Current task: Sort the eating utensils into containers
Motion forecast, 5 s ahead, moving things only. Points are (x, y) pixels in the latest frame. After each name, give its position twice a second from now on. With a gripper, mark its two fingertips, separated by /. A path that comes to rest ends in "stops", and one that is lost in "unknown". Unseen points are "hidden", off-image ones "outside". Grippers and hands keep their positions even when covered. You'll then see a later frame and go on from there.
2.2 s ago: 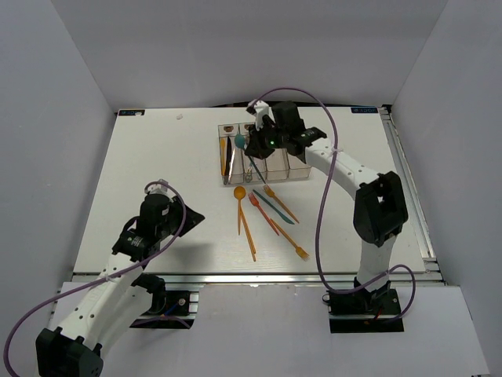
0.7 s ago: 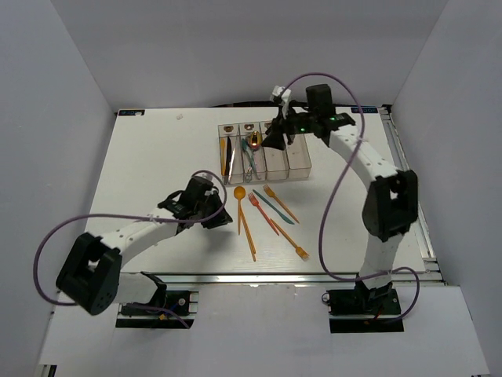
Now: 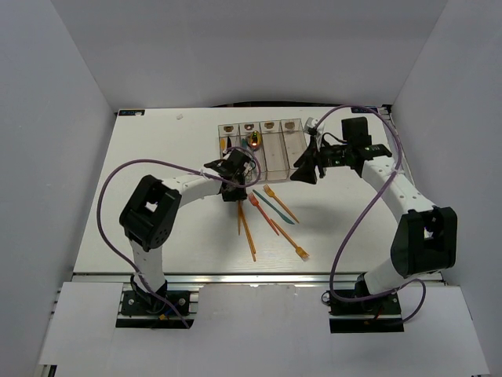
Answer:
orange spoon: (239, 210) (239, 209) (238, 208) (241, 190) (248, 158) (252, 140) (253, 148) (253, 158) stops
robot's left gripper: (235, 199)/(242, 198) (237, 198)/(240, 198) (237, 197)/(238, 197) (241, 187)/(242, 187) (259, 133)/(260, 133) (252, 126)/(252, 126) (248, 133)/(254, 132) (239, 144)/(239, 144) (202, 198)/(207, 196) (199, 223)/(204, 219) (200, 222)/(205, 218)
robot's right gripper: (290, 177)/(294, 165) (292, 175)/(297, 164) (294, 175)/(299, 164) (297, 176)/(301, 165) (298, 177)/(303, 166) (299, 182)/(303, 171) (299, 185)/(303, 174) (289, 209)/(294, 197) (288, 212)/(296, 203) (284, 205)/(288, 201) (284, 201)/(284, 201)

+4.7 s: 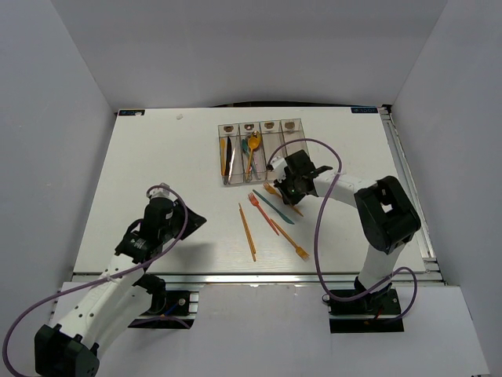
orange fork: (283, 200) (276, 194) (269, 148) (276, 139) (275, 141) (277, 155) stops
red-orange fork: (264, 214) (264, 214) (264, 214) (264, 214) (264, 214) (264, 214) (264, 214) (264, 214) (264, 214) (266, 205) (271, 188)
robot's left gripper: (199, 223)/(204, 219) (200, 221)/(205, 218) (203, 222)/(208, 218) (204, 222)/(209, 218) (205, 222)/(210, 218) (207, 221)/(212, 217) (215, 224)/(222, 220) (256, 213)/(268, 207) (258, 214)/(266, 209) (260, 213)/(260, 213) (264, 193)/(264, 193)
robot's right gripper: (285, 201)/(286, 201) (279, 196)/(279, 196) (272, 149)/(272, 148) (279, 142)/(280, 142) (277, 141)/(280, 140) (264, 155)/(275, 146) (284, 222)/(289, 202) (294, 201)/(301, 187) (298, 206)/(305, 192) stops

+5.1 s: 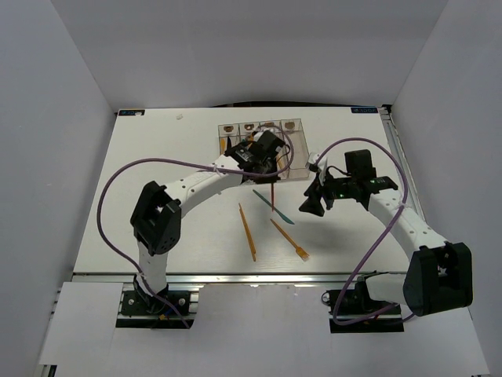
red-orange fork: (272, 185) (280, 135) (276, 150) (269, 157) stops
orange fork: (289, 239) (289, 239) (289, 239) (289, 239) (289, 239) (289, 237) hidden hidden hidden hidden (276, 131)
robot's left gripper: (271, 179)/(271, 179) (279, 130)/(279, 130) (271, 135)/(282, 134) (246, 145)/(259, 144) (197, 195)/(212, 191) (190, 207)/(204, 201) (188, 210)/(202, 204) (184, 215)/(197, 208) (183, 216)/(195, 209) (184, 216)/(197, 209) (187, 216)/(200, 209)
robot's right gripper: (299, 208)/(304, 194) (300, 211)/(304, 198) (298, 217)/(301, 203) (291, 240)/(293, 225) (289, 245)/(295, 234) (292, 237)/(292, 237) (296, 203)/(296, 203) (297, 158)/(297, 158) (294, 137)/(294, 137) (285, 118)/(285, 118) (274, 119)/(274, 119)

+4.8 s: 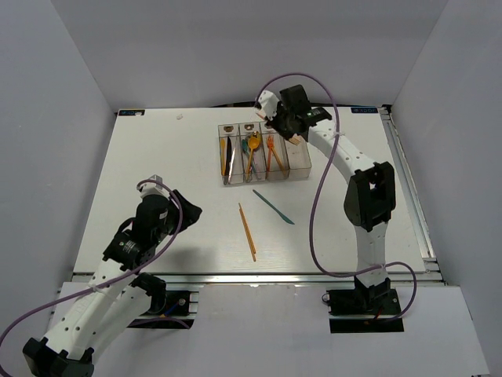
orange fork: (278, 129) (272, 134) (273, 146) (278, 156) stops
teal knife: (274, 207) (274, 207) (274, 207) (274, 207) (274, 207) (274, 207) (274, 207) (272, 207) (269, 214) (233, 170) (228, 141)
robot's left gripper: (187, 216)/(200, 209) (189, 215)/(202, 208) (205, 212)/(217, 203) (251, 204)/(264, 195) (262, 201)/(273, 194) (242, 197)/(254, 191) (190, 226)/(205, 214) (186, 230)/(200, 218) (187, 232)/(200, 219) (188, 232)/(201, 219) (190, 236)/(203, 223)
robot's right gripper: (281, 131)/(281, 130) (268, 129)/(269, 129) (269, 146)/(280, 142) (288, 147)/(298, 131) (303, 178)/(312, 162) (300, 191)/(305, 176) (278, 218)/(287, 202) (271, 210)/(275, 205) (271, 212)/(271, 212) (234, 171)/(234, 171) (226, 140)/(226, 140)

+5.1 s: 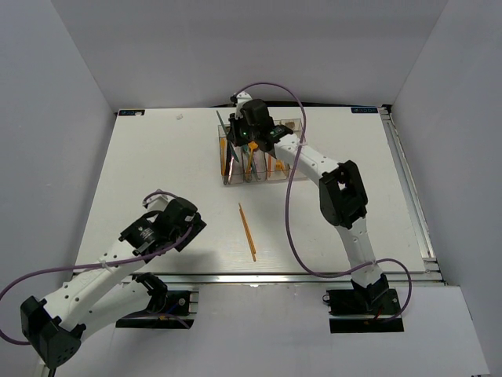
teal knife: (227, 136) (224, 142) (227, 161) stops
orange chopstick: (247, 228) (247, 228) (247, 228) (248, 228) (251, 227) (253, 225) (255, 224) (262, 219) (306, 160) (302, 145) (297, 135)
robot's left gripper: (190, 236)/(203, 224) (196, 237)/(208, 226) (222, 229)/(222, 229) (249, 234)/(249, 234) (253, 234)/(253, 234) (253, 232)/(256, 232) (255, 232)/(256, 232) (261, 226)/(261, 226) (305, 169)/(305, 169) (294, 136)/(294, 136) (297, 140)/(297, 140)
robot's right gripper: (228, 138)/(228, 138) (226, 137)/(229, 136) (234, 155)/(240, 148) (266, 188)/(268, 180) (276, 190)/(278, 183) (277, 194)/(279, 187) (278, 194)/(280, 187) (288, 182)/(291, 175) (314, 141)/(315, 140) (314, 144)/(314, 144) (313, 147)/(314, 146)

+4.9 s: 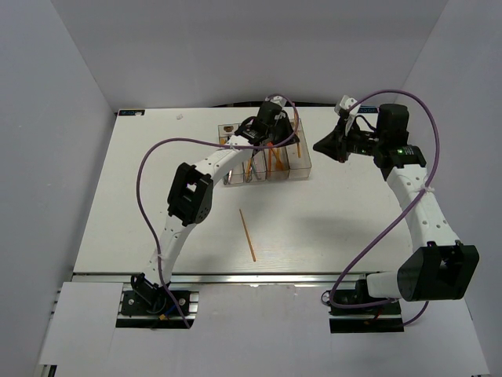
orange chopstick: (297, 133) (293, 150) (296, 156) stops
orange chopstick: (247, 235) (247, 235) (247, 235) (247, 235) (247, 235) (246, 235) (262, 215) (287, 135) (296, 131) (300, 143) (302, 152)
robot's left gripper: (297, 140)/(297, 140) (295, 143)/(299, 143) (285, 148)/(285, 148) (202, 188)/(209, 186) (187, 227)/(194, 222) (186, 230)/(193, 224) (187, 229)/(195, 223) (190, 228)/(198, 222) (192, 227)/(200, 221) (193, 227)/(202, 222) (194, 220)/(209, 212)
robot's right gripper: (313, 146)/(314, 145) (312, 150)/(313, 149) (306, 164)/(306, 163) (264, 236)/(267, 229) (244, 252)/(254, 238) (250, 237)/(250, 236) (264, 219)/(264, 219) (288, 139)/(288, 139) (300, 135)/(300, 135) (297, 142)/(302, 140) (298, 133)/(315, 123)

